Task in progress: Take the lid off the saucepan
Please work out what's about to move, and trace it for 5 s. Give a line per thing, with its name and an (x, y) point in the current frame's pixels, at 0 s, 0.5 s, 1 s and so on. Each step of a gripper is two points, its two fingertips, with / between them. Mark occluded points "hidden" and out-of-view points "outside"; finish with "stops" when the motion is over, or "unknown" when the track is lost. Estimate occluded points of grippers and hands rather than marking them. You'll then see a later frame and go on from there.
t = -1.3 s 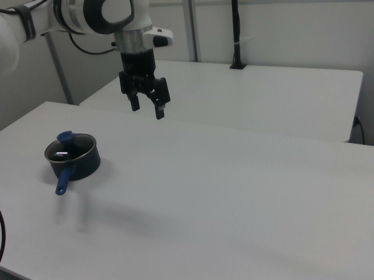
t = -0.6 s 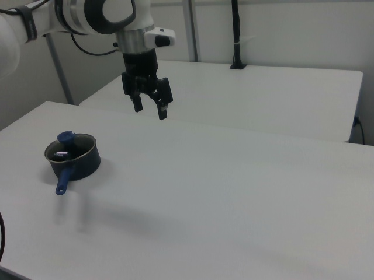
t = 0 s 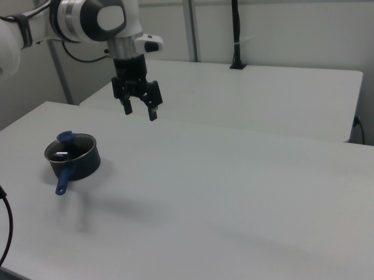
glass lid with blue knob: (70, 146) (70, 146) (70, 146) (70, 146) (70, 146) (70, 146) (70, 146) (68, 139) (67, 129) (101, 124) (131, 124)
gripper: (153, 119)/(131, 114) (121, 115)/(99, 109) (85, 114)/(66, 107) (72, 133)/(54, 128) (74, 140)/(57, 135) (75, 141)/(61, 138) (74, 141)/(62, 139) (73, 138)/(61, 135) (69, 123)/(56, 119) (88, 116)/(74, 113) (143, 114)/(128, 110)

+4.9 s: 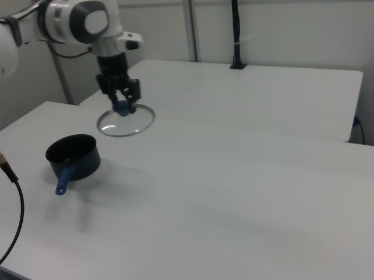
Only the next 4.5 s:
glass lid with blue knob: (126, 120) (146, 137) (163, 154) (164, 172) (168, 182) stops
gripper: (131, 113)/(115, 109) (169, 124)/(152, 119) (170, 149)/(154, 145) (171, 166)/(156, 162) (175, 176)/(160, 172) (176, 176)/(160, 172) (180, 170)/(158, 165) (167, 133)/(145, 127) (155, 119)/(131, 112) (157, 122)/(134, 115)

